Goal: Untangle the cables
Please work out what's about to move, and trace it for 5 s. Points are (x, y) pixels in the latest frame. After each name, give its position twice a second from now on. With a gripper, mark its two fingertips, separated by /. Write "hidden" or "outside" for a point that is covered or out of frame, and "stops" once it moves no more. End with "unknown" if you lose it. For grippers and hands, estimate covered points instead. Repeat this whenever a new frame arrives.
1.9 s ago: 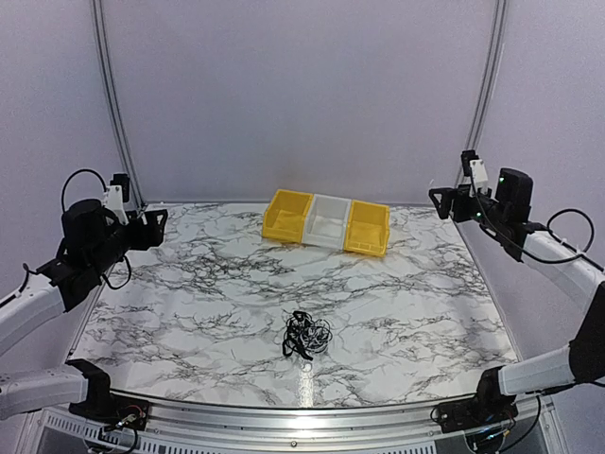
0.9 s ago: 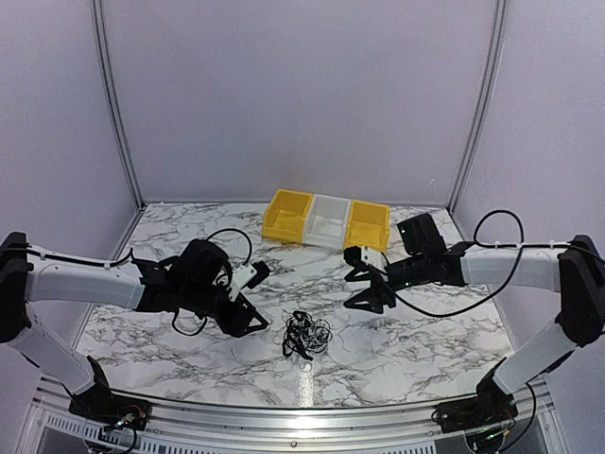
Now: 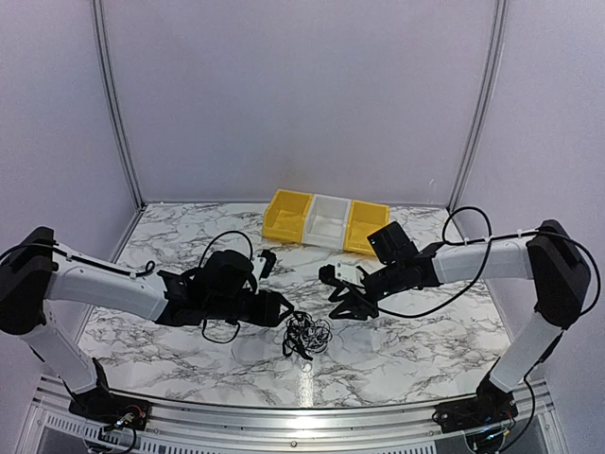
thick black cable: (298, 338) (298, 338) (298, 338) (298, 338) (304, 333) (320, 324) (341, 314) (336, 320) (320, 333) (312, 340) (312, 340)
thin black cable: (311, 334) (311, 334) (311, 334) (311, 334) (316, 327) (331, 313) (350, 298) (350, 286) (339, 309) (331, 319) (327, 317)
white cable: (318, 334) (318, 334) (318, 334) (318, 333) (323, 316) (327, 274) (330, 223) (338, 195) (323, 241) (310, 263) (303, 261)
white cable: (313, 335) (313, 335) (313, 335) (313, 335) (318, 328) (332, 314) (350, 299) (349, 290) (339, 312) (332, 321) (327, 320)
robot's left gripper: (275, 306)/(293, 310) (276, 308)/(297, 310) (276, 305)/(297, 307) (276, 301)/(298, 303) (289, 301)/(315, 307) (300, 288)/(324, 291) (306, 298)/(325, 300) (295, 305)/(314, 308) (267, 293)/(290, 304) (297, 280)/(324, 298) (307, 267)/(322, 275)
robot's right gripper: (330, 316)/(330, 301) (328, 321)/(328, 308) (326, 320)/(326, 311) (328, 322)/(328, 319) (324, 283)/(324, 283) (323, 272)/(323, 272) (335, 180)/(335, 180) (355, 141)/(355, 141) (327, 237)/(327, 237) (303, 227)/(303, 227) (298, 229)/(298, 229)

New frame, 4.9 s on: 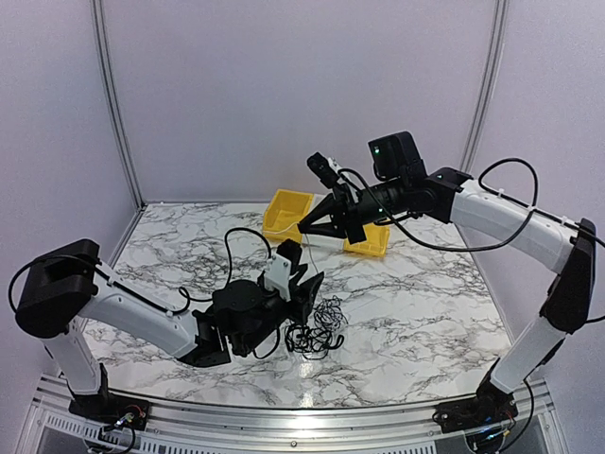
thick black cable: (312, 340) (312, 340) (311, 339) (309, 339) (308, 338) (304, 338) (300, 337) (298, 336) (306, 336) stops
thin black cable: (327, 317) (327, 317) (317, 318) (305, 320) (298, 320) (294, 323) (292, 326) (293, 326) (298, 317) (301, 313) (301, 313)
white cable: (303, 261) (302, 262) (290, 283) (274, 310) (270, 309) (264, 311) (235, 288) (176, 231) (196, 232) (227, 226) (260, 213)
white cable: (327, 320) (327, 320) (318, 321) (307, 322) (301, 322) (298, 324) (296, 326) (296, 326) (302, 319) stops
robot's left gripper: (307, 268)/(322, 276) (315, 268)/(316, 268) (288, 283)/(288, 283) (260, 290)/(261, 290) (259, 288)/(260, 288) (257, 288)/(257, 288) (246, 293)/(246, 293) (192, 228)/(192, 228) (173, 179)/(173, 179) (231, 206)/(231, 206) (263, 187)/(263, 187)
robot's right gripper: (299, 229)/(299, 229) (297, 231)/(297, 231) (313, 265)/(315, 245) (315, 310)/(319, 293) (309, 323)/(311, 308) (301, 318)/(303, 293) (288, 329)/(289, 314) (290, 326)/(290, 315) (301, 321)/(303, 304) (348, 257)/(355, 229) (398, 266)/(410, 244)

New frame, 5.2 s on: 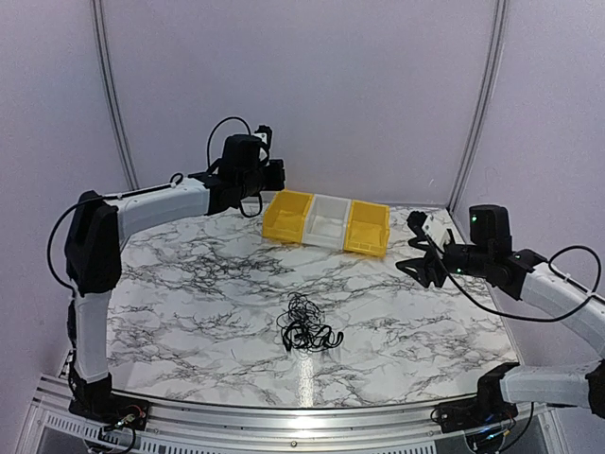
white cable: (275, 206) (288, 216) (286, 218) (285, 218) (285, 213) (285, 213) (285, 213) (284, 214) (283, 219) stops
robot's left gripper: (279, 170)/(280, 170) (297, 176)/(297, 176) (295, 193)/(300, 192) (281, 203)/(294, 199) (259, 225)/(274, 223) (240, 223)/(258, 223) (253, 211)/(269, 209) (269, 194)/(273, 193) (282, 202)/(282, 202) (275, 200)/(286, 199) (268, 240)/(286, 246)
robot's right gripper: (397, 265)/(409, 243) (397, 268)/(408, 247) (394, 273)/(405, 252) (392, 274)/(403, 252) (388, 278)/(397, 256) (376, 296)/(382, 277) (377, 298)/(384, 279) (377, 300)/(384, 281) (377, 300)/(384, 281) (377, 299)/(384, 280) (379, 290)/(386, 271)

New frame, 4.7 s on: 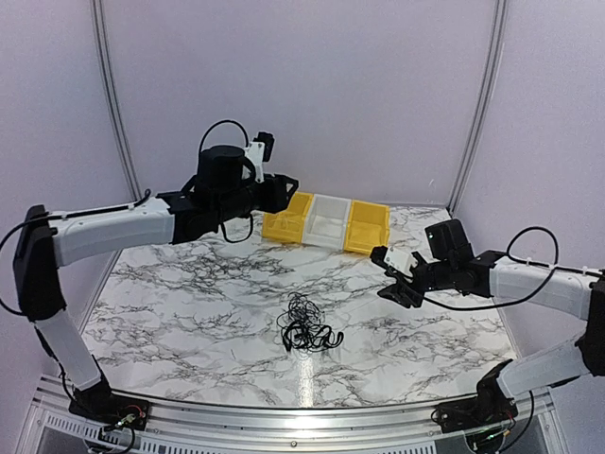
robot's left gripper: (276, 183)/(295, 185) (275, 286)/(293, 295) (290, 307)/(303, 310) (284, 321)/(291, 322) (279, 320)/(293, 322) (273, 309)/(289, 312) (261, 299)/(278, 302) (258, 297)/(276, 301) (268, 293)/(286, 297) (271, 295)/(289, 299) (280, 292)/(298, 295)
robot's right gripper: (379, 294)/(386, 274) (377, 293)/(384, 274) (373, 303)/(379, 284) (370, 309)/(375, 290) (369, 310)/(373, 291) (355, 291)/(359, 276) (326, 301)/(330, 288) (325, 303)/(330, 291) (324, 310)/(329, 300) (321, 313)/(324, 306) (320, 306)/(320, 306)

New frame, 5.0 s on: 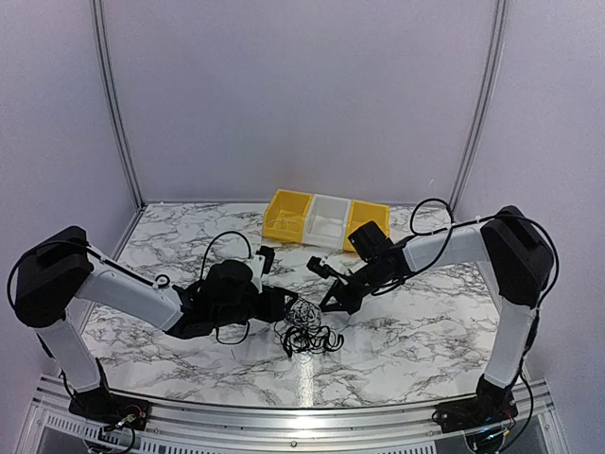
thin black cable: (302, 317) (301, 317) (300, 316) (299, 316) (300, 316) (305, 318) (313, 319) (325, 315) (322, 314) (314, 315) (305, 315)
white cable: (304, 316) (304, 316) (304, 315) (303, 315) (304, 314) (309, 312) (314, 300) (313, 252) (325, 261) (340, 291) (356, 320)
robot's left gripper: (278, 293)/(296, 296) (286, 291)/(303, 294) (271, 298)/(288, 300) (269, 297)/(286, 299) (271, 301)/(288, 302) (280, 302)/(298, 304) (299, 291)/(316, 293) (304, 300)/(319, 300) (302, 299)/(315, 299) (261, 300)/(272, 299) (252, 302)/(260, 304)
robot's right gripper: (320, 309)/(320, 309) (318, 281)/(318, 279) (322, 307)/(326, 299) (317, 314)/(321, 307) (315, 315)/(315, 314) (319, 289)/(319, 289) (315, 292)/(315, 292) (309, 226)/(309, 226) (327, 173)/(327, 172) (364, 135)/(364, 135) (366, 280)/(369, 271)

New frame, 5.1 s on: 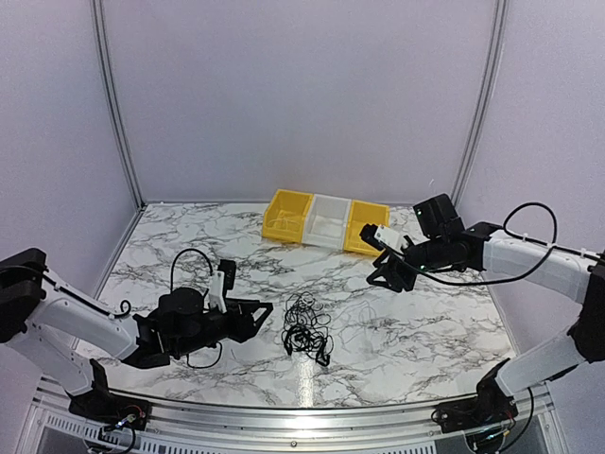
thin black cable: (305, 315) (307, 319) (308, 322) (309, 313) (310, 305) (313, 321) (316, 322) (316, 322) (315, 321) (318, 320) (320, 319)
white cable: (355, 323) (351, 326) (347, 328) (343, 327) (340, 326) (341, 332) stops
robot's left gripper: (260, 305)/(272, 308) (294, 304)/(308, 306) (295, 302)/(301, 303) (296, 296)/(297, 296) (288, 273)/(292, 273) (297, 293)/(305, 295) (305, 301)/(313, 302) (306, 304)/(306, 304) (301, 305)/(301, 305) (304, 307)/(310, 307) (308, 309)/(312, 309)
robot's right gripper: (368, 280)/(375, 265) (336, 292)/(340, 278) (313, 304)/(315, 287) (307, 291)/(307, 290) (317, 291)/(317, 291) (321, 310)/(322, 298) (333, 297)/(335, 290) (333, 303)/(333, 302) (323, 310)/(323, 305) (321, 309)/(324, 300) (322, 301)/(322, 301)

